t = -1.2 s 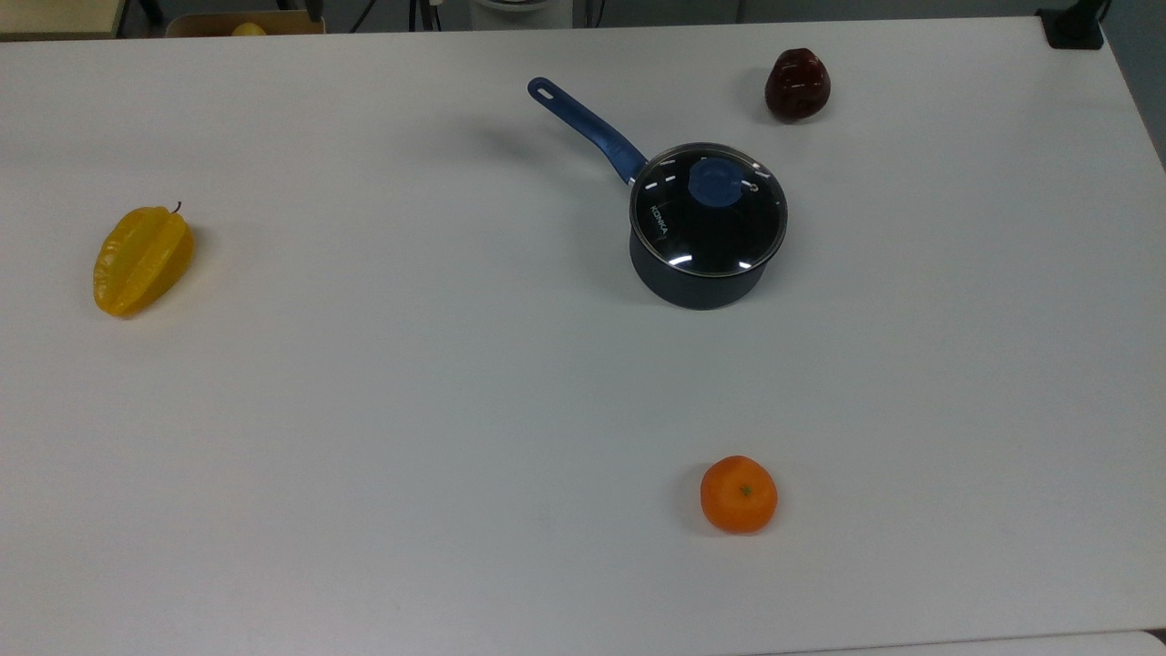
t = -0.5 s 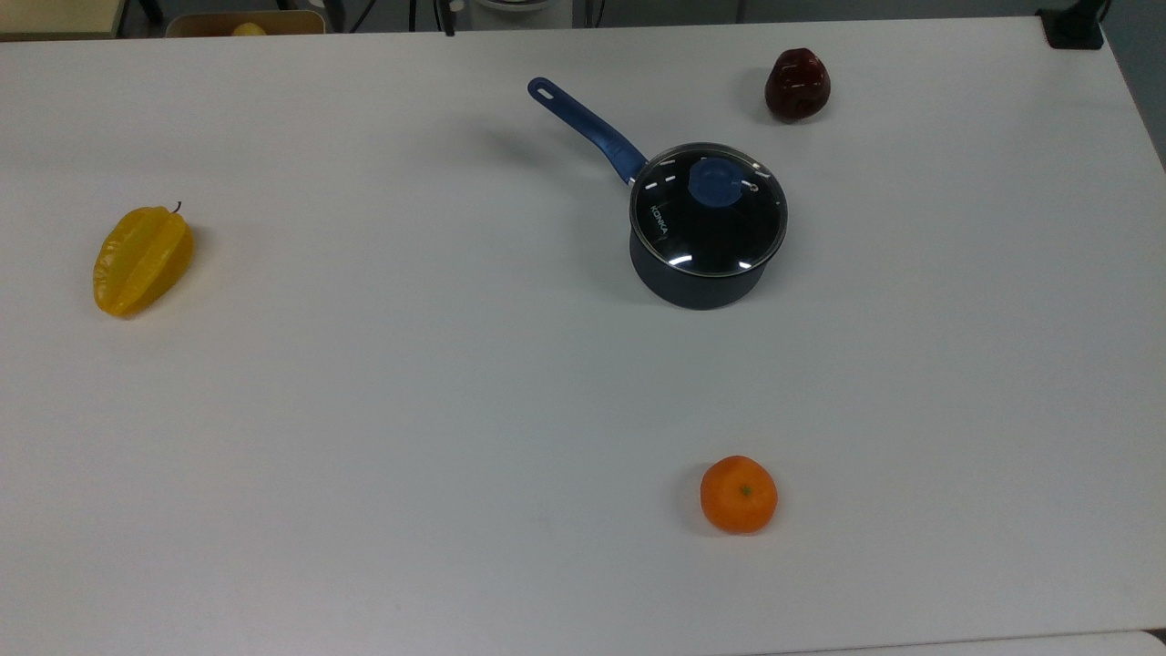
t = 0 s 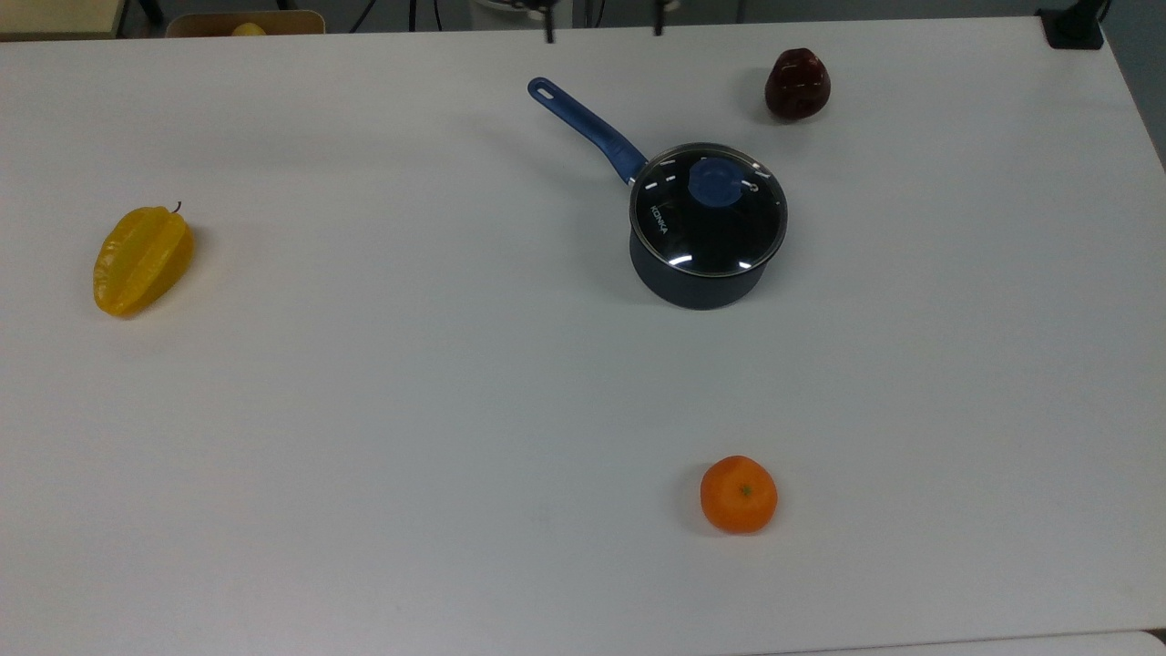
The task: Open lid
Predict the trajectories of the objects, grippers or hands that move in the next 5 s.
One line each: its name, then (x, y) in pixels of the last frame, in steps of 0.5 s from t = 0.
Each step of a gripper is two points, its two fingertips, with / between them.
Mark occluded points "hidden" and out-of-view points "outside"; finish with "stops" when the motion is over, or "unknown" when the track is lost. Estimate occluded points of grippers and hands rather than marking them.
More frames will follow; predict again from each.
glass lid with blue knob: (709, 210) (709, 210) (709, 210) (709, 210) (705, 211) (702, 212) (709, 204) (585, 209) (442, 219) (429, 256) (432, 270)
gripper: (554, 37)/(652, 31) (656, 89)/(745, 86) (667, 144)/(752, 140) (667, 174)/(748, 177) (675, 178)/(743, 180) (685, 180)/(736, 182) (692, 171)/(745, 174) (655, 158)/(711, 164) (423, 185)/(478, 196) (402, 227)/(453, 237) (408, 238)/(457, 247)

